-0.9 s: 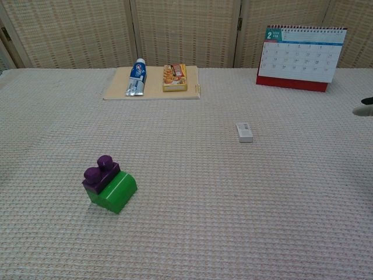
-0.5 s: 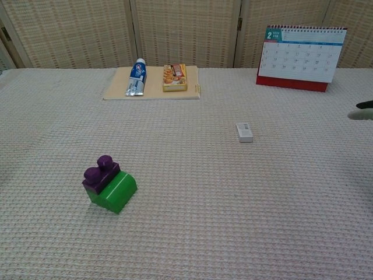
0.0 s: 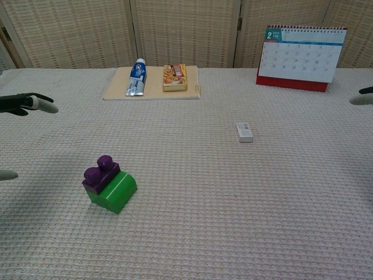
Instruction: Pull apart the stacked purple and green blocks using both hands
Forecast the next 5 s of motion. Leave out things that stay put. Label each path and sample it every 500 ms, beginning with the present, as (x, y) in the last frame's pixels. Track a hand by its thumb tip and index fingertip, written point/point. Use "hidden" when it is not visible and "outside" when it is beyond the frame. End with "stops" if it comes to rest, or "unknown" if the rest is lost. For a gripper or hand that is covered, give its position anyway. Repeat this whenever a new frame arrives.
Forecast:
purple block: (101, 174) (101, 174) (101, 174) (101, 174) (101, 175) (100, 169) (102, 142) (110, 112) (114, 88) (116, 86) (127, 95)
green block: (112, 191) (112, 191) (112, 191) (112, 191) (112, 191) (113, 184) (117, 155) (126, 125) (131, 103) (134, 101) (144, 109)
left robot hand: (17, 175)/(57, 111) (91, 193)/(129, 136) (99, 190)/(135, 138) (89, 193)/(123, 149) (91, 195)/(119, 161) (93, 187)/(115, 156) (98, 161)/(114, 129) (108, 130)/(120, 98) (115, 106)/(123, 76) (118, 103)/(124, 73) (128, 112)/(135, 82)
right robot hand: (372, 160)/(350, 101) (372, 156)/(357, 97) (372, 157)/(358, 97) (372, 159)/(356, 99) (372, 160)/(356, 101) (360, 162)/(343, 103) (310, 168)/(294, 111) (242, 149)/(234, 97) (192, 133)/(193, 87) (172, 135)/(176, 93) (158, 127)/(163, 89)

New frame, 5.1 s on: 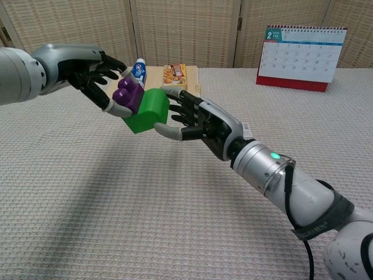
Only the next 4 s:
purple block: (129, 96) (133, 97) (130, 94) (111, 90) (95, 107) (94, 139) (107, 160) (111, 161) (111, 161)
green block: (146, 110) (153, 111) (164, 106) (182, 104) (214, 109) (265, 136) (281, 148) (284, 150) (284, 150)
left robot hand: (131, 113)/(137, 83) (136, 116)/(141, 85) (132, 110)/(138, 80) (113, 107)/(119, 77) (96, 123)/(104, 94) (93, 155)/(104, 127) (96, 163)/(113, 118) (69, 152)/(90, 101) (0, 131)/(8, 75)
right robot hand: (156, 125)/(161, 89) (157, 126)/(171, 95) (172, 118)/(181, 93) (192, 118)/(198, 86) (226, 124)/(223, 86) (280, 149)/(266, 115) (300, 155)/(279, 118) (311, 144)/(282, 90) outside

